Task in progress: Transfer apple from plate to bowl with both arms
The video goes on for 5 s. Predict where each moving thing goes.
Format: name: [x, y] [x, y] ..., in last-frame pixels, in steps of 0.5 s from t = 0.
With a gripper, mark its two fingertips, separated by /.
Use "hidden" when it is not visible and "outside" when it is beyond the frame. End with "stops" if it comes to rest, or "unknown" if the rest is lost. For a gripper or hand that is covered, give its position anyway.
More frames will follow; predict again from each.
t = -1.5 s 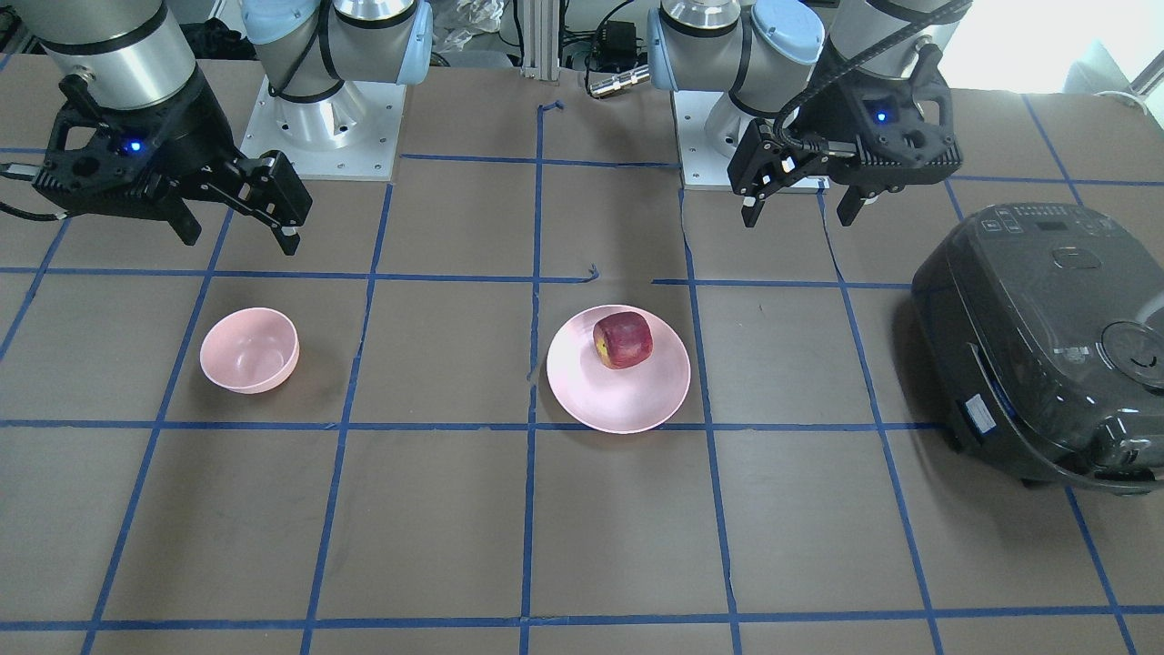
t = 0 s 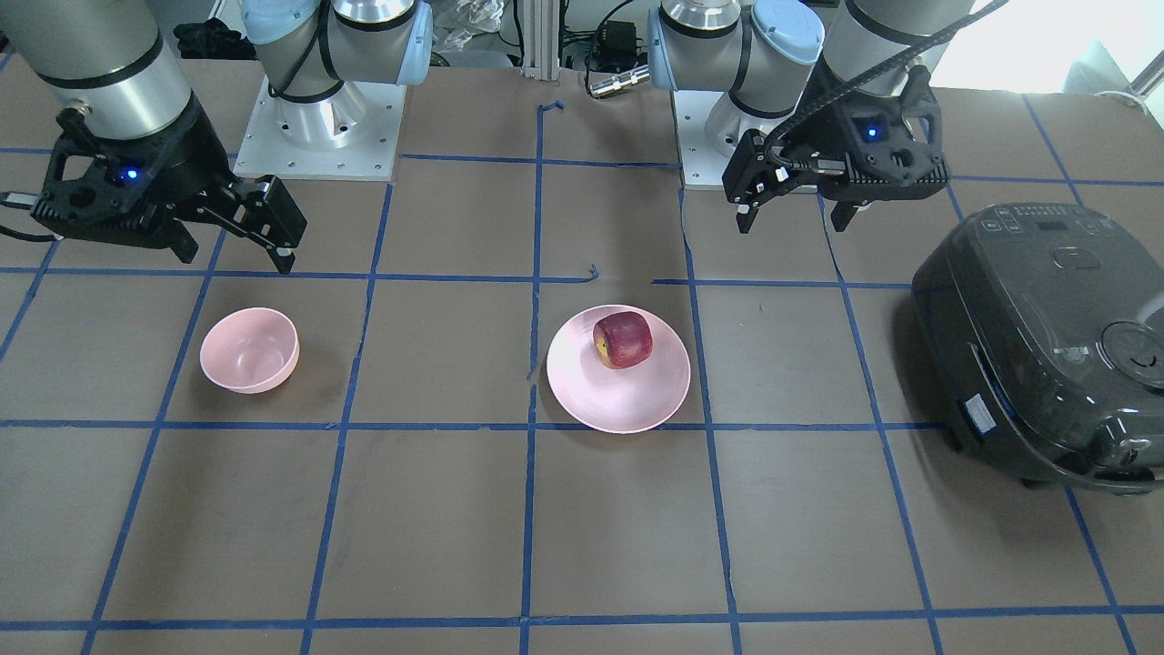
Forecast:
robot's left gripper: [830, 228]/[745, 230] [831, 229]/[745, 230] [830, 226]/[744, 227] [829, 224]/[743, 225] [779, 238]/[695, 240] [699, 289]/[621, 296] [672, 322]/[604, 331] [661, 340]/[599, 353] [656, 345]/[596, 360] [652, 338]/[596, 353] [638, 341]/[596, 354]
robot's right gripper: [286, 266]/[197, 255] [284, 269]/[197, 258] [286, 250]/[199, 239] [281, 258]/[194, 252] [202, 299]/[122, 294] [234, 322]/[163, 321] [236, 337]/[167, 340] [239, 351]/[172, 354] [253, 351]/[191, 353] [254, 351]/[213, 352] [230, 353]/[227, 353]

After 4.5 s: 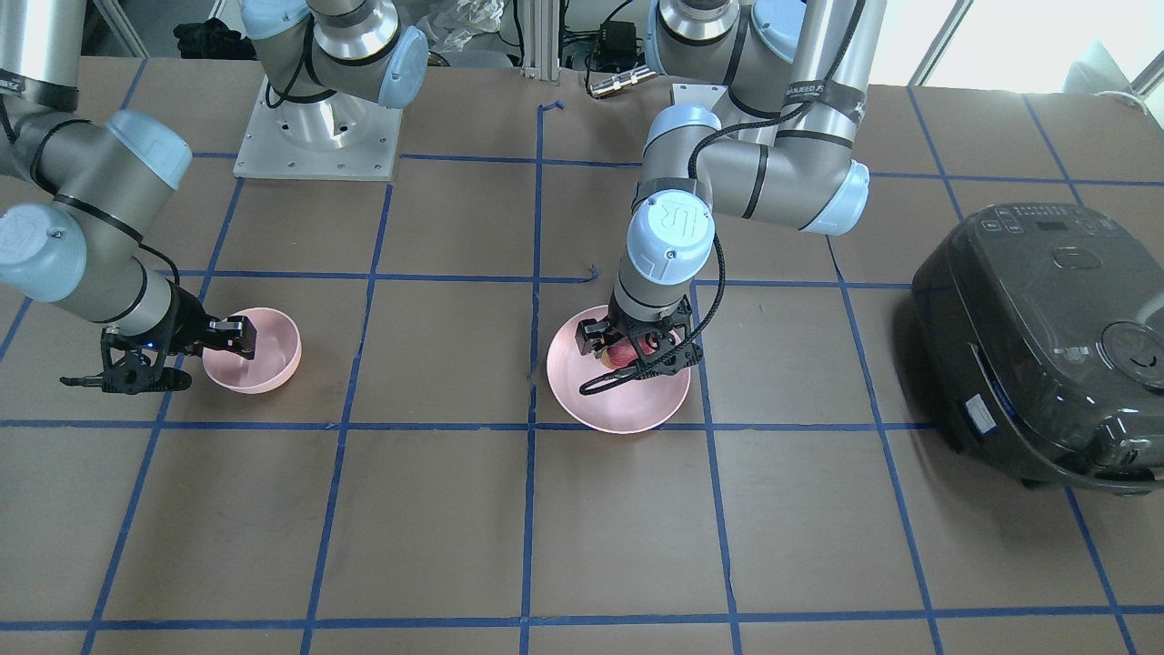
red apple: [622, 338] [621, 341] [610, 342] [584, 332] [550, 314] [517, 298] [494, 317] [471, 337] [467, 348] stops
small pink bowl: [253, 349] [271, 349] [359, 337] [429, 331] [447, 336] [464, 342] stops
robot's left gripper: [651, 337]/[596, 353] [638, 342]/[595, 354] [632, 346]/[584, 358] [614, 326]/[560, 337] [591, 313]/[537, 323] [541, 288]/[488, 299] [508, 285]/[459, 297] [489, 322]/[442, 336] [489, 331]/[444, 345] [496, 324]/[431, 340] [523, 283]/[444, 282]
robot's right gripper: [254, 351]/[212, 353] [230, 353]/[228, 353] [321, 344]/[318, 344] [407, 337]/[405, 338] [429, 340]/[425, 340] [409, 332]/[353, 334] [338, 313]/[263, 308] [299, 298]/[216, 291] [296, 296]/[212, 289] [292, 292]/[207, 285] [268, 277]/[178, 266]

